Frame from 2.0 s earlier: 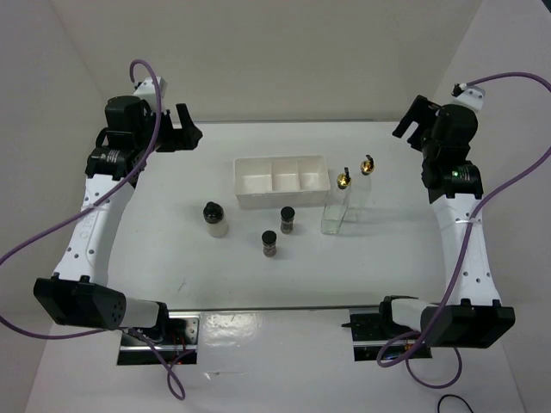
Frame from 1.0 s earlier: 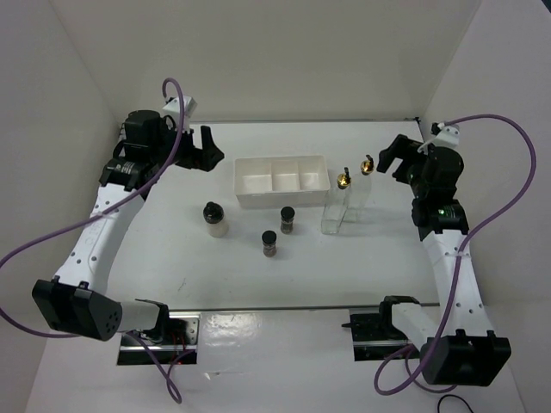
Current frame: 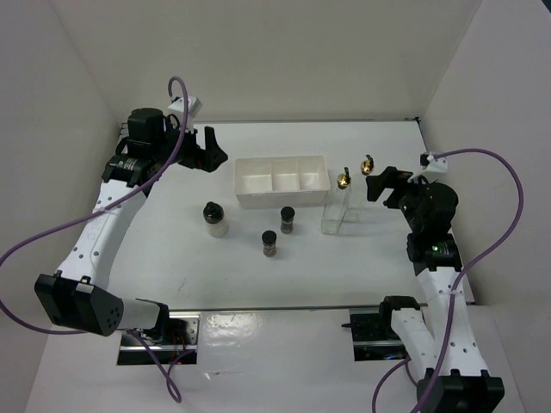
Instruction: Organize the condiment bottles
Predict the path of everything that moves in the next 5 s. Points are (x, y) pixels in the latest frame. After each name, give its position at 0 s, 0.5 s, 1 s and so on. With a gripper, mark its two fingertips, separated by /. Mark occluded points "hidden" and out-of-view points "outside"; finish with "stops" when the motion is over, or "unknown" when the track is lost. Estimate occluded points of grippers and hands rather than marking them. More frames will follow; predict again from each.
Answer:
glass bottle with gold spout: (359, 193) (359, 193) (359, 193) (359, 193) (359, 193) (360, 193) (364, 190) (371, 168) (367, 143) (358, 127) (339, 128)
robot's left gripper: (201, 148)/(227, 156) (201, 153)/(227, 161) (202, 153)/(228, 162) (203, 155)/(228, 163) (204, 157)/(229, 164) (205, 158)/(230, 165) (205, 157)/(230, 165) (206, 158)/(231, 165) (208, 153)/(233, 159) (212, 151)/(236, 157) (214, 150)/(238, 156)
robot's right gripper: (368, 176)/(397, 180) (357, 177)/(386, 179) (357, 174)/(385, 177) (350, 169)/(379, 171) (354, 169)/(377, 171) (360, 167)/(371, 167) (369, 164)/(380, 165) (376, 135)/(388, 136) (365, 110)/(377, 109) (356, 91)/(368, 90) (325, 90)/(336, 88)

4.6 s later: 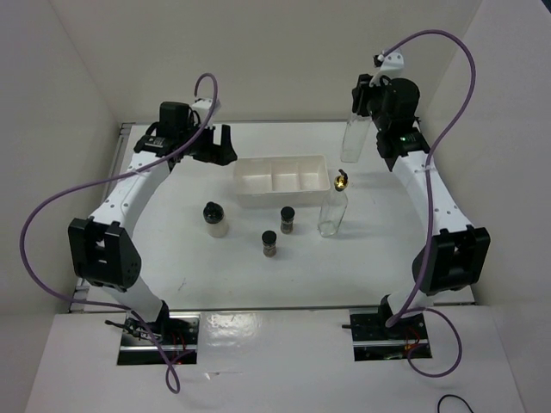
glass bottle with gold spout: (356, 127) (335, 128) (318, 129) (314, 134) (314, 146) (315, 150) stops
robot's right gripper: (353, 90)/(365, 88) (322, 91)/(333, 89) (307, 95)/(318, 92) (307, 105)/(318, 102) (307, 117)/(318, 115) (308, 121)/(319, 118) (307, 127)/(317, 124) (307, 127)/(317, 125) (306, 129)/(320, 126) (303, 128)/(328, 123) (309, 115)/(338, 111)

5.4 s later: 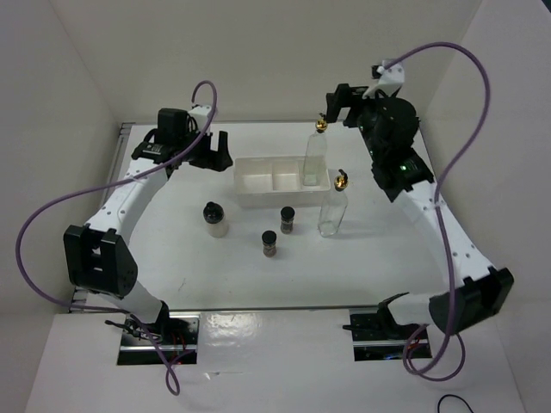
glass bottle with gold spout: (333, 207) (333, 207) (333, 207) (333, 207) (333, 207) (334, 207) (338, 197) (342, 180) (335, 165) (329, 156) (324, 153)
robot's left gripper: (207, 156)/(232, 162) (202, 161)/(227, 167) (198, 164)/(224, 170) (197, 168)/(223, 174) (197, 168)/(223, 173) (197, 168)/(223, 173) (196, 168)/(223, 173) (196, 168)/(223, 173) (198, 168)/(224, 173) stops
robot's right gripper: (328, 94)/(362, 92) (337, 151)/(368, 152) (331, 173)/(361, 173) (327, 181)/(357, 180) (323, 185)/(349, 182) (330, 184)/(343, 183) (335, 178)/(347, 177) (340, 149)/(353, 147) (332, 132)/(344, 131) (327, 124)/(339, 124) (324, 123)/(336, 123)

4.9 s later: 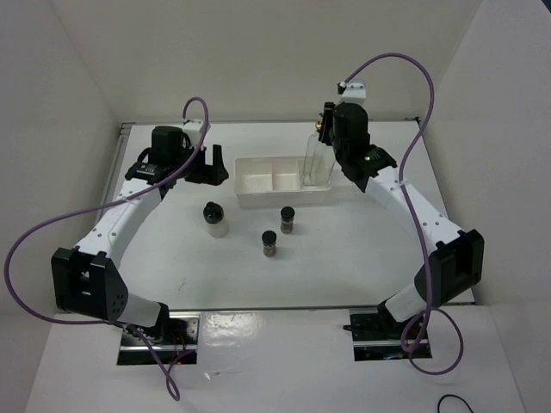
glass bottle with gold spout: (325, 152) (321, 159) (319, 165) stops
black-capped spice jar: (287, 220) (287, 220) (287, 220) (287, 220) (287, 220) (287, 220) (287, 220) (287, 220) (287, 220) (284, 209) (279, 186)
robot's left gripper: (202, 170)/(227, 175) (201, 169)/(227, 174) (200, 168)/(226, 172) (197, 165)/(224, 169) (195, 163)/(222, 168) (198, 170)/(224, 174) (196, 173)/(222, 177) (193, 180)/(220, 183) stops
robot's right gripper: (324, 123)/(336, 123) (320, 131)/(331, 132) (316, 146)/(328, 146) (317, 149)/(328, 150) (309, 147)/(339, 149) (327, 136)/(360, 140) (290, 207)/(318, 203) (275, 212)/(303, 209) (273, 212)/(299, 209) (278, 206)/(291, 204) (271, 177)/(285, 174)

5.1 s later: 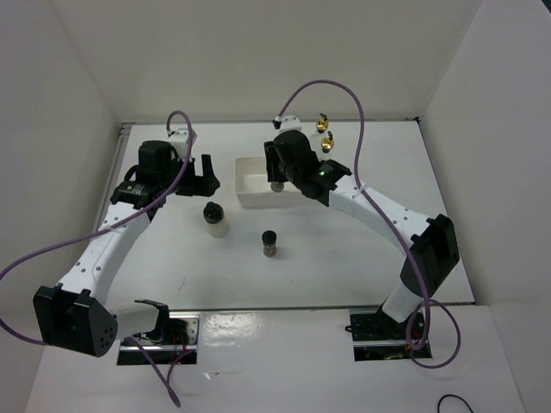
black-capped spice jar: (277, 178) (279, 168) (283, 164) (280, 168) stops
robot's left gripper: (191, 181)/(218, 183) (189, 180)/(217, 182) (189, 180)/(216, 182) (188, 180)/(216, 182) (188, 188)/(216, 191) (193, 190)/(220, 194) (190, 197)/(217, 198) (197, 202)/(220, 201) (202, 204)/(221, 204) (209, 204)/(219, 205) (211, 203)/(219, 204)
robot's right gripper: (268, 168)/(282, 165) (270, 158)/(283, 156) (275, 154)/(288, 152) (272, 156)/(284, 155) (270, 159)/(283, 157) (264, 155)/(290, 152) (262, 113)/(292, 111) (284, 90)/(318, 91) (342, 87)/(377, 96) (355, 132)/(386, 144) (306, 178)/(336, 179)

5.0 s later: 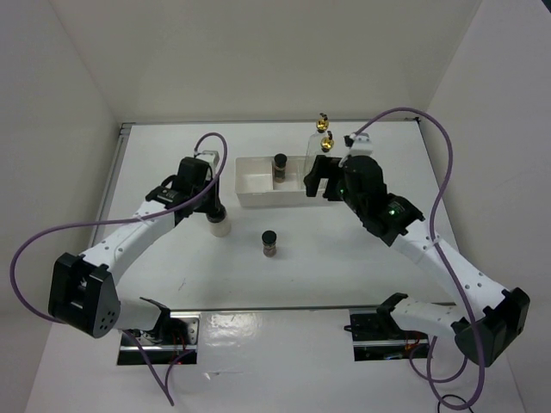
black-capped spice jar: (269, 244) (269, 244) (269, 244) (269, 244) (269, 244) (269, 244) (270, 243) (271, 241) (273, 232) (278, 199) (282, 171)
white bottle with black cap: (218, 219) (218, 209) (228, 172) (244, 168) (250, 169) (253, 170) stops
robot's left gripper: (211, 203)/(219, 204) (210, 191)/(218, 191) (220, 152)/(229, 153) (239, 148)/(247, 149) (246, 148)/(254, 149) (250, 150)/(257, 152) (250, 157)/(257, 158) (249, 155)/(260, 157) (241, 157)/(267, 159) (226, 129)/(255, 126) (217, 131)/(245, 127)
robot's right gripper: (306, 178)/(336, 179) (276, 211)/(301, 202) (265, 222)/(287, 208) (263, 227)/(284, 211) (261, 232)/(281, 214) (257, 241)/(275, 221) (259, 244)/(276, 225) (264, 240)/(273, 230) (267, 230)/(277, 220) (274, 196)/(286, 187) (275, 167)/(289, 160)

